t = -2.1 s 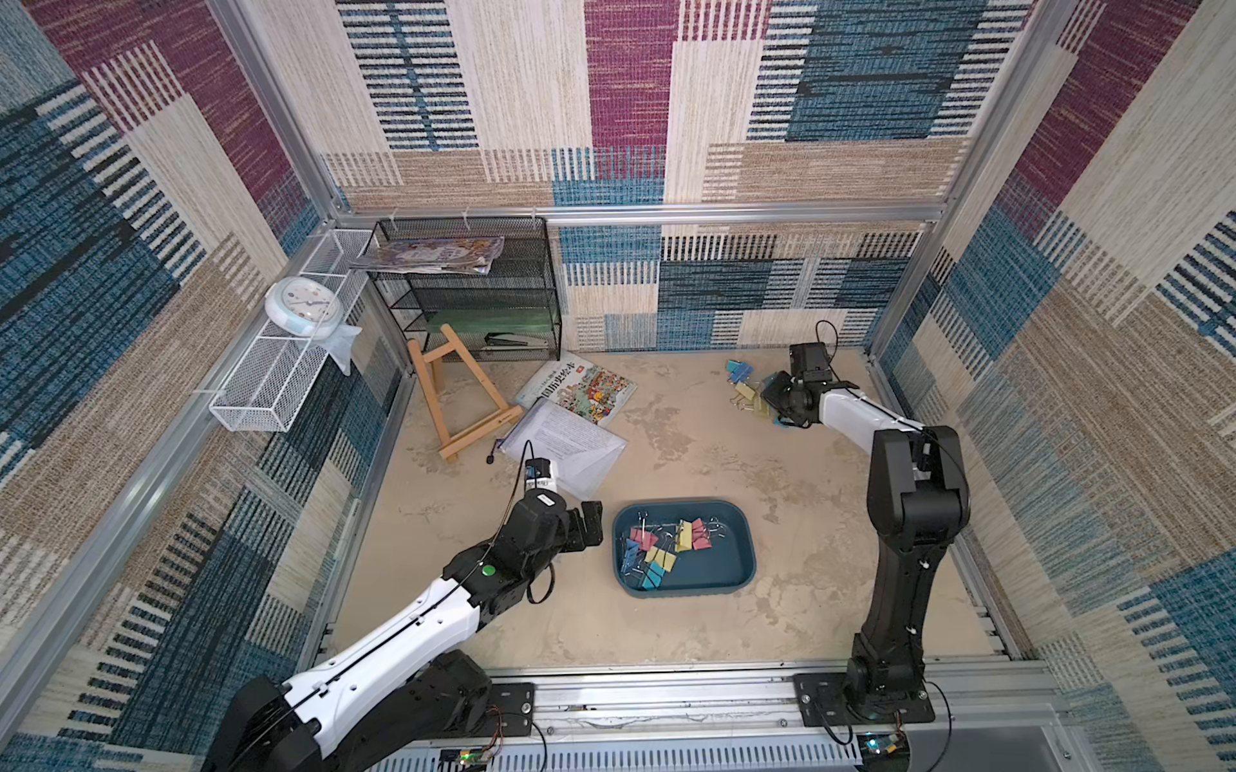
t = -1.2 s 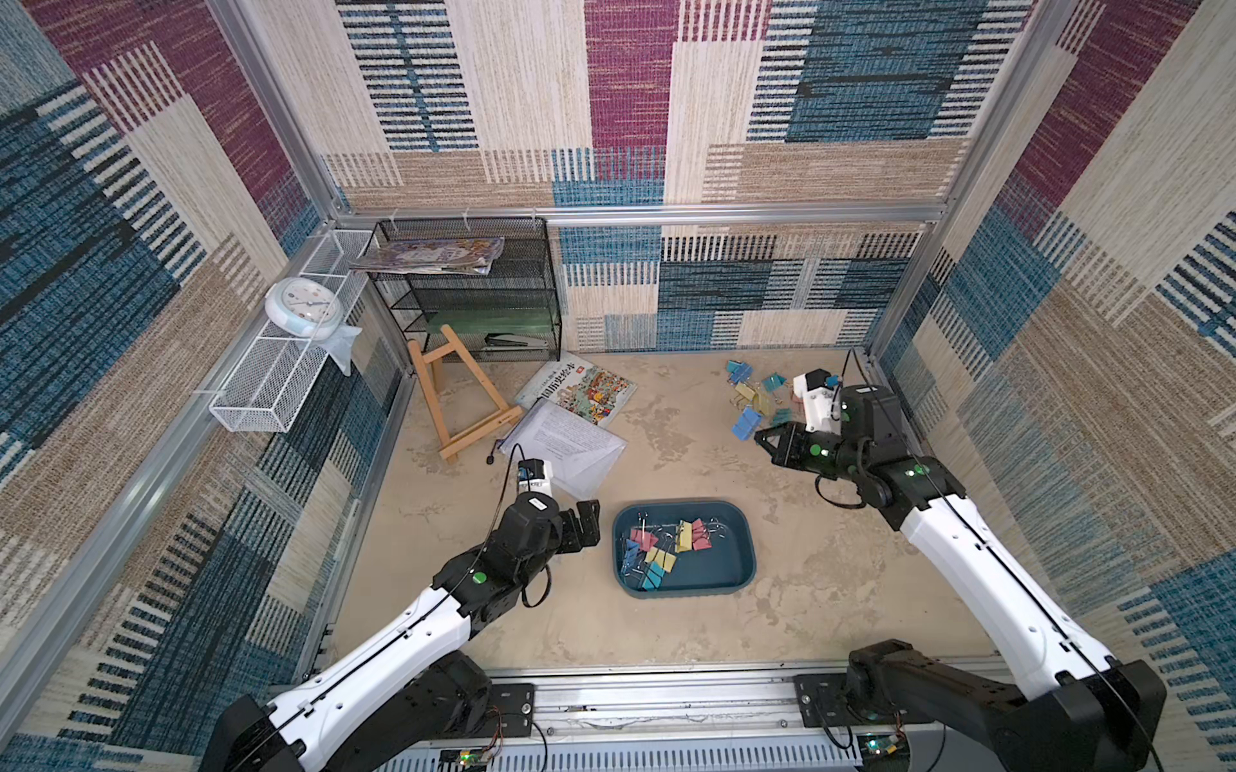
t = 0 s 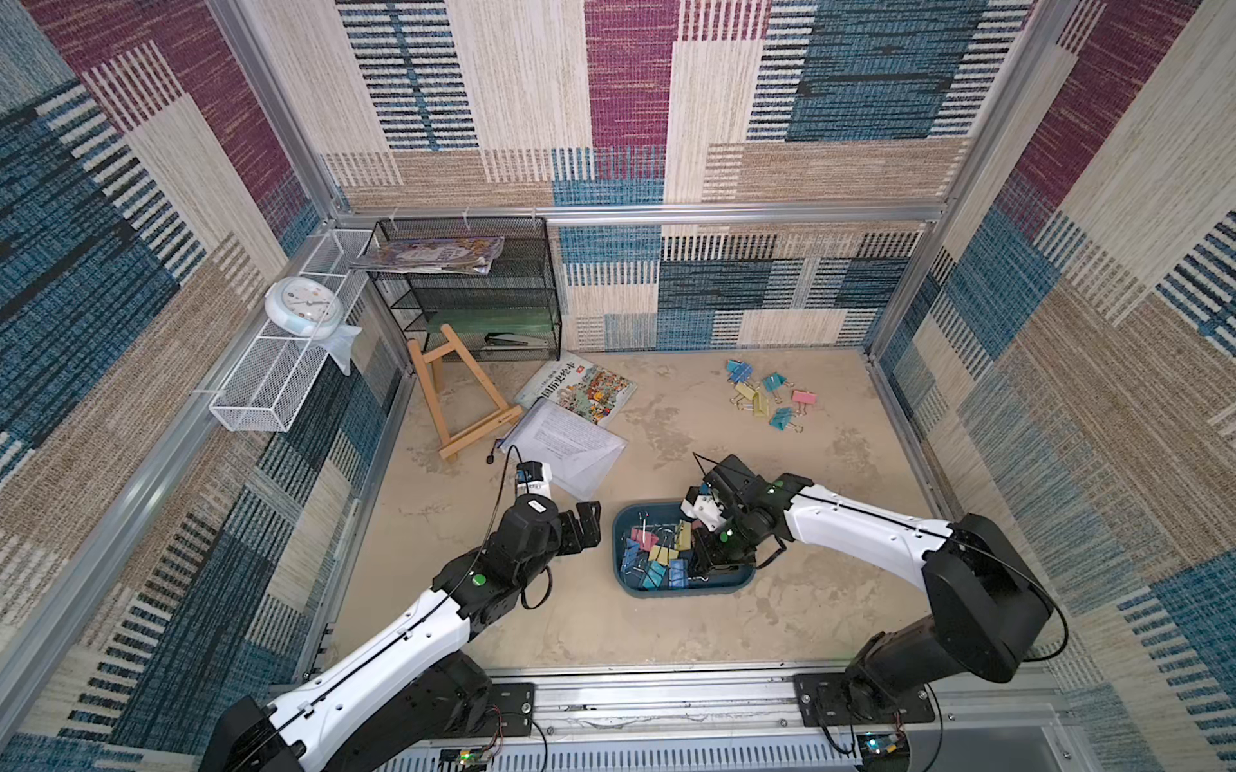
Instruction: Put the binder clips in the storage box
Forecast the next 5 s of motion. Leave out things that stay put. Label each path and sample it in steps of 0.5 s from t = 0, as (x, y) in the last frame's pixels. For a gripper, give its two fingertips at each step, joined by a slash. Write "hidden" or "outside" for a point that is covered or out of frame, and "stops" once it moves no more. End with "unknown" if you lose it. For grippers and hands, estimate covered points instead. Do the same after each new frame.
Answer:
teal binder clip: (782, 417) (782, 417) (782, 417) (780, 419) (783, 424) (730, 450) (717, 520) (704, 570) stops
right gripper: (691, 573)/(695, 564) (739, 494)/(743, 479) (790, 422)/(800, 405) (790, 411)/(800, 400) (792, 419)/(800, 409) (740, 446)/(742, 438) (727, 521)/(725, 511) (713, 571)/(708, 557) (749, 491)/(748, 474) (795, 414)/(794, 397) (808, 399)/(803, 384)

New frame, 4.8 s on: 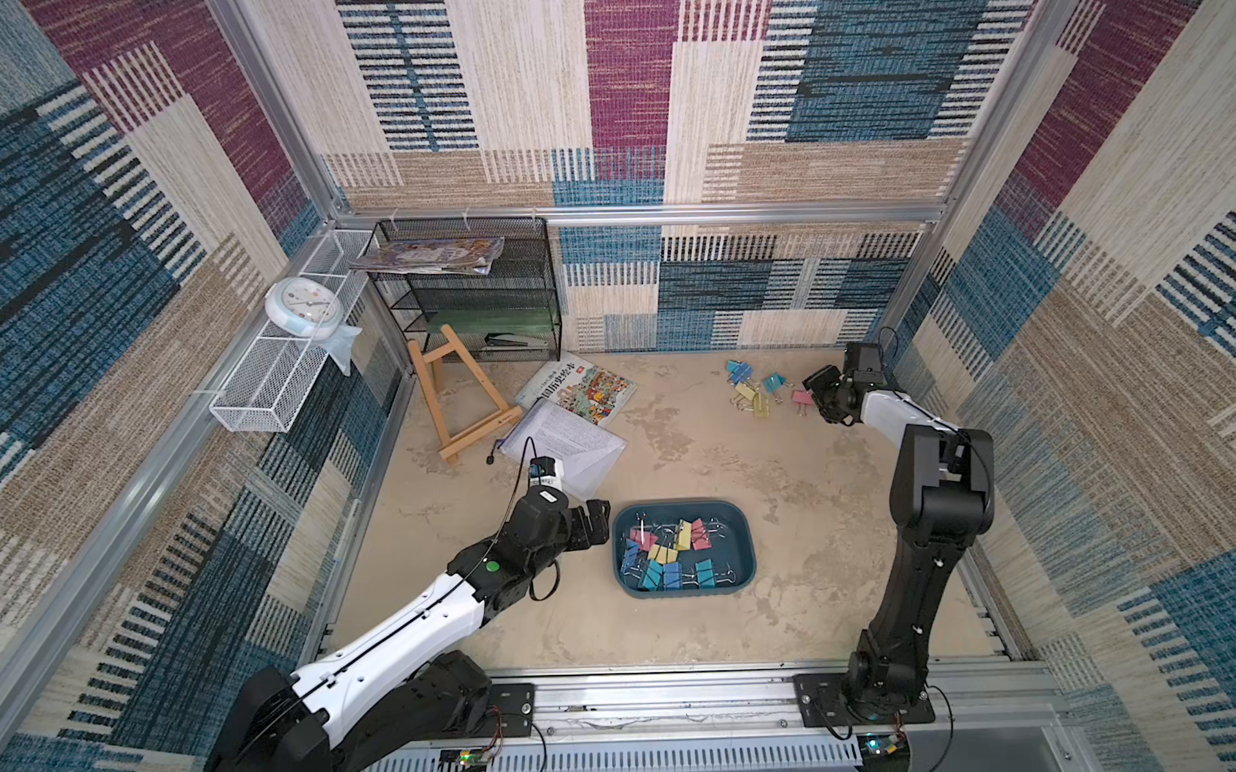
pink binder clip: (803, 398) (802, 398) (804, 400) (792, 424) (743, 475) (706, 536) (696, 558) stops
right gripper: (809, 400)/(803, 382) (807, 398)/(803, 386) (812, 398)/(811, 388) (800, 424)/(801, 416) (756, 479)/(758, 471) (716, 539)/(716, 527) (700, 557)/(700, 543) (721, 476)/(721, 456) (769, 388)/(773, 371) (751, 381)/(756, 365) (730, 388)/(730, 365)

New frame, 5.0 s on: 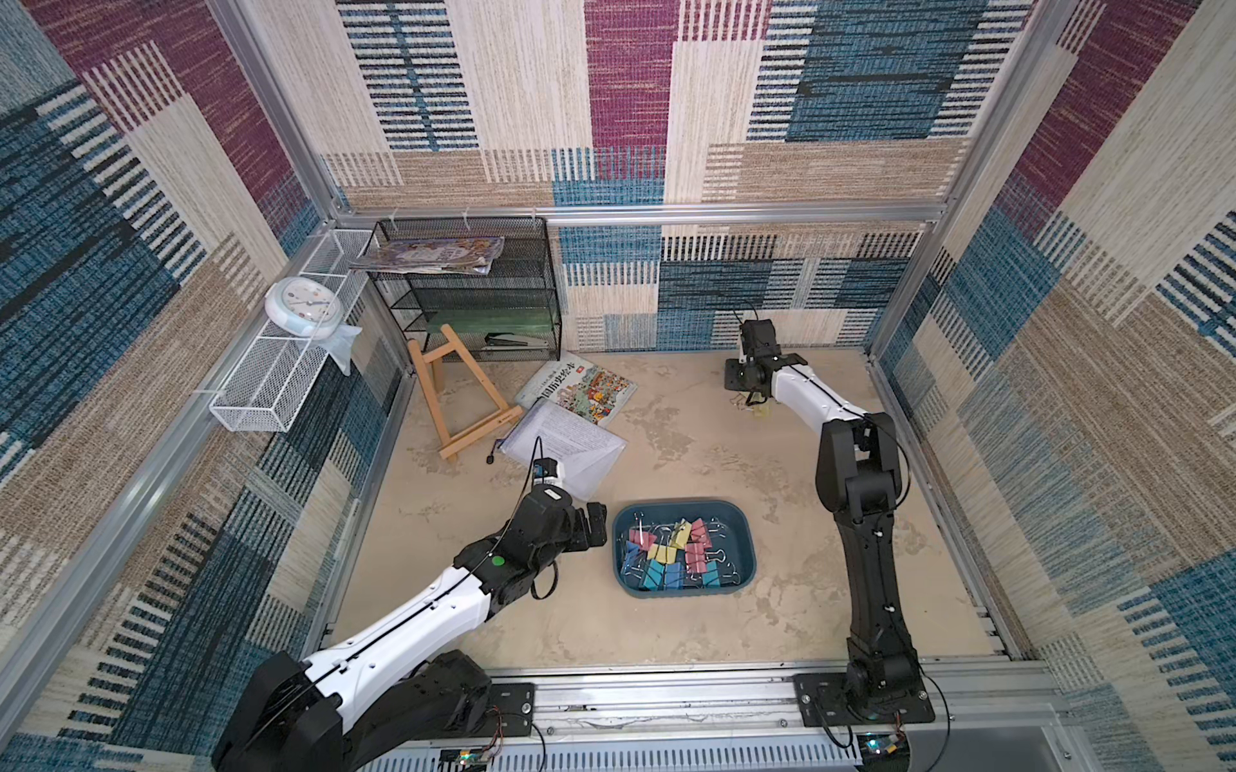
right gripper: (728, 388)/(728, 365) (722, 393)/(720, 372) (722, 399)/(718, 380) (722, 398)/(720, 379) (728, 442)/(726, 424) (740, 536)/(740, 523) (734, 534)/(734, 516) (740, 508)/(738, 481) (784, 412)/(785, 397) (775, 400)/(780, 381) (772, 401)/(776, 383)

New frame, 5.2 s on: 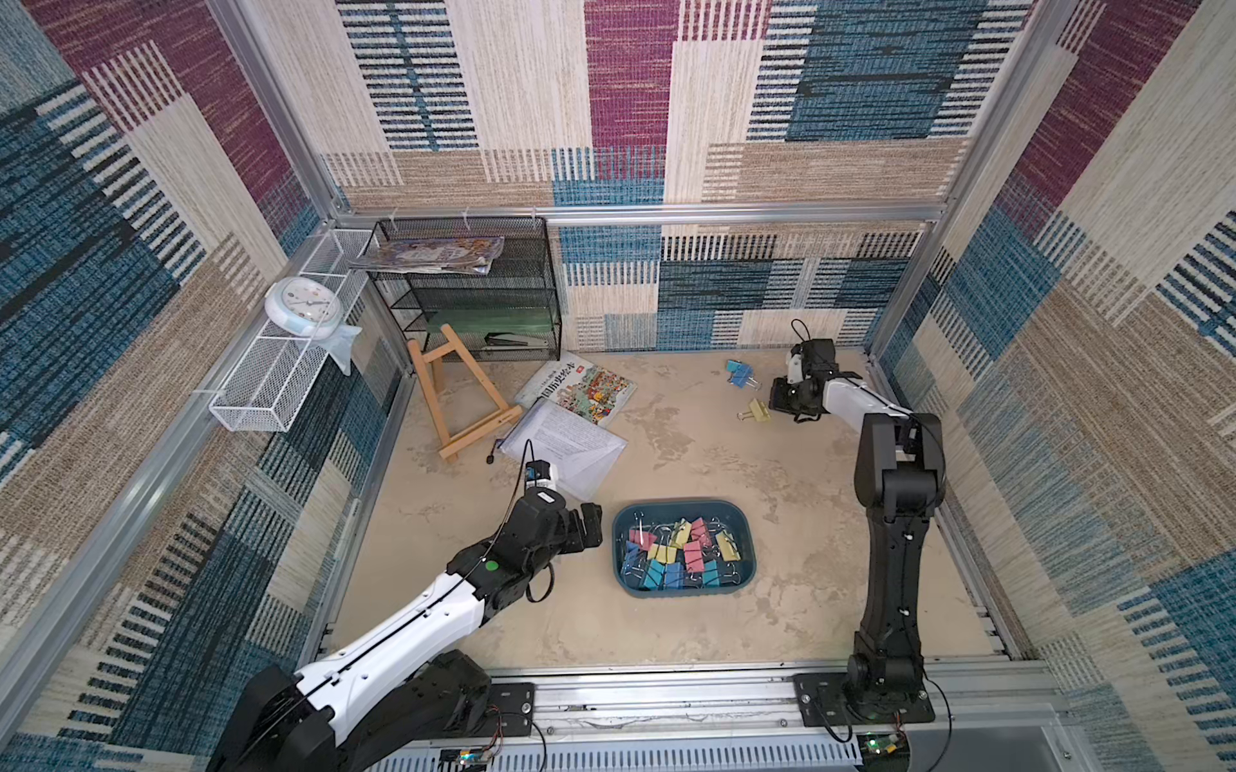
teal binder clip: hidden (761, 401) (712, 458) (701, 502) (698, 520) stops
right gripper: (771, 405)/(774, 388) (755, 421)/(761, 408) (709, 481)/(715, 469) (700, 522)/(701, 509) (698, 543)/(699, 525) (731, 479)/(733, 459) (743, 428)/(743, 407) (738, 407)/(736, 385) (741, 412)/(740, 391) (744, 419)/(744, 398) (745, 422)/(747, 404)

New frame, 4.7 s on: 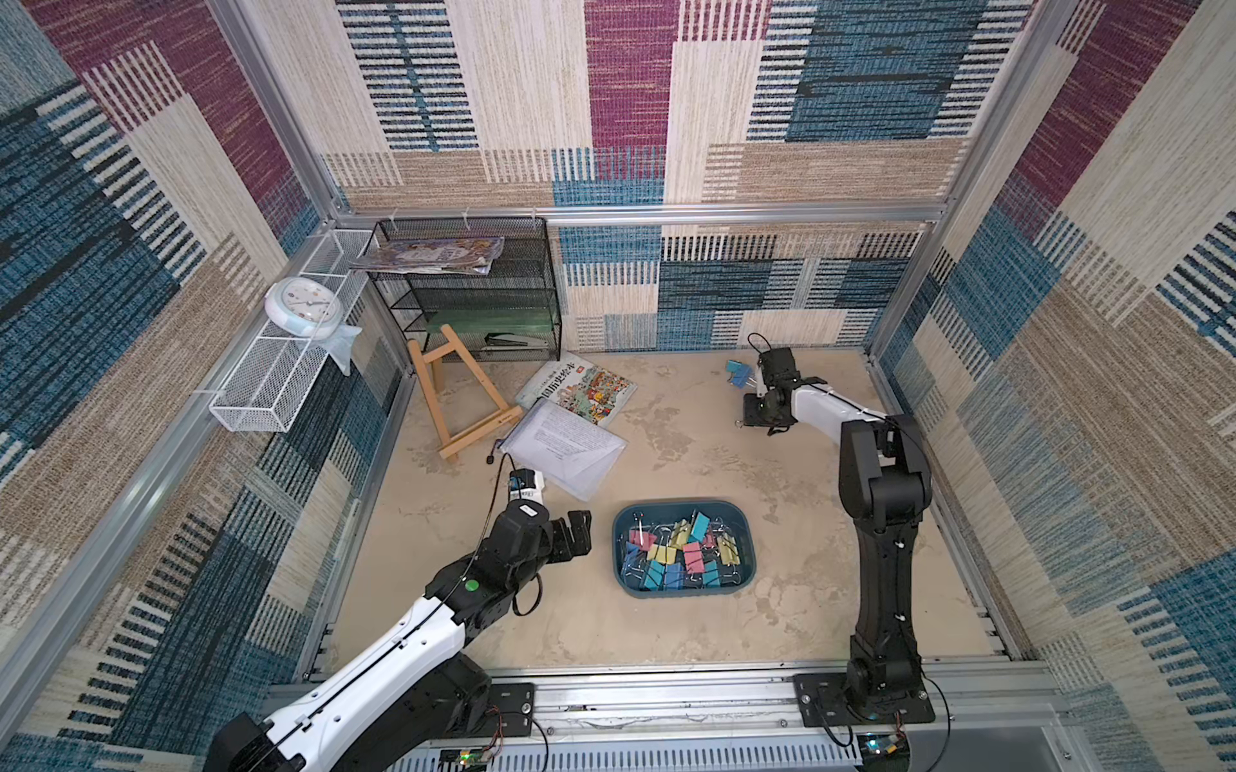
yellow binder clip: hidden hidden hidden hidden hidden (692, 509) (682, 533) (680, 538) stops
right gripper: (745, 423)/(745, 401) (745, 421)/(747, 405) (751, 428)/(753, 413) (742, 434)/(745, 425) (714, 473)/(716, 463) (689, 511)/(692, 501) (688, 535)/(690, 524) (686, 542)/(688, 523) (686, 496)/(686, 479) (717, 380)/(722, 363) (745, 384)/(751, 367)

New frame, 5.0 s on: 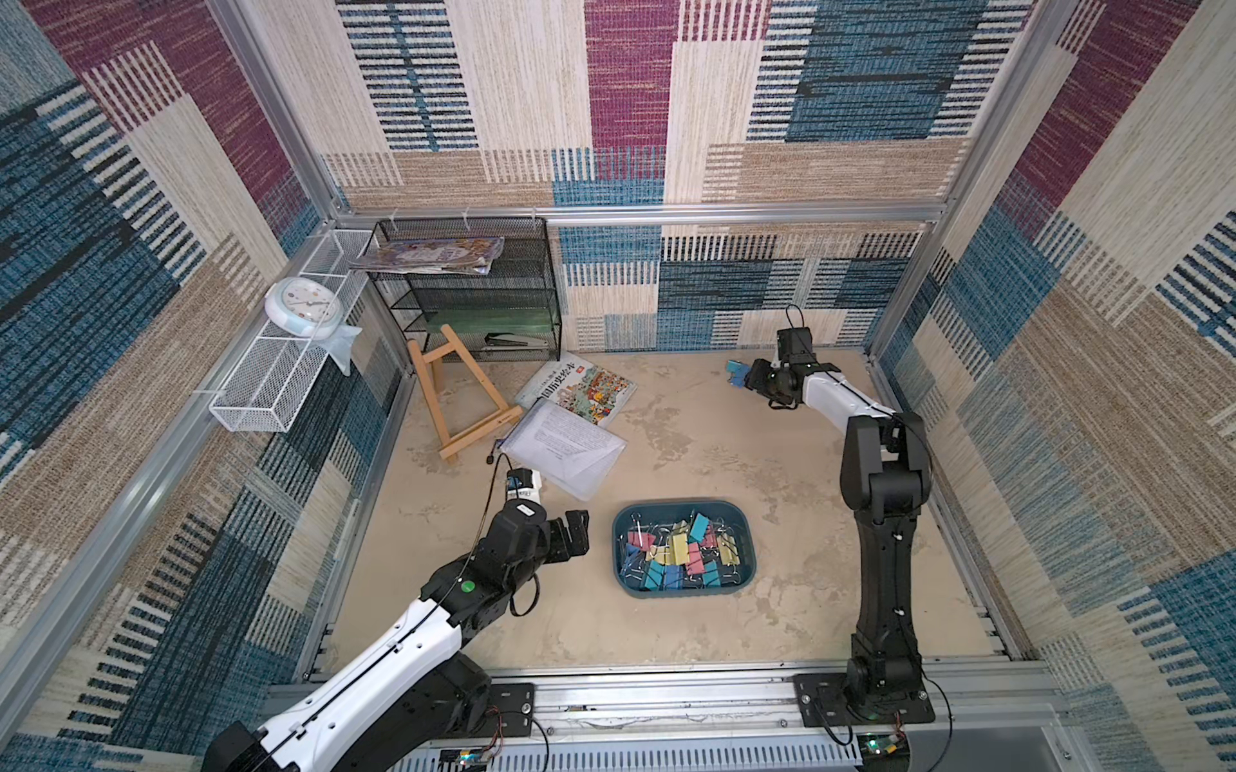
blue binder clip: (736, 369) (736, 372) (761, 409) hidden hidden (734, 540) stops
right gripper: (745, 384)/(751, 367) (744, 382)/(749, 371) (765, 423)/(767, 411) (745, 484)/(745, 471) (726, 546)/(724, 531) (705, 484)/(703, 455) (722, 378)/(722, 355) (730, 373)/(737, 354) (734, 372)/(736, 355) (736, 371)/(732, 357) (744, 371)/(740, 357)

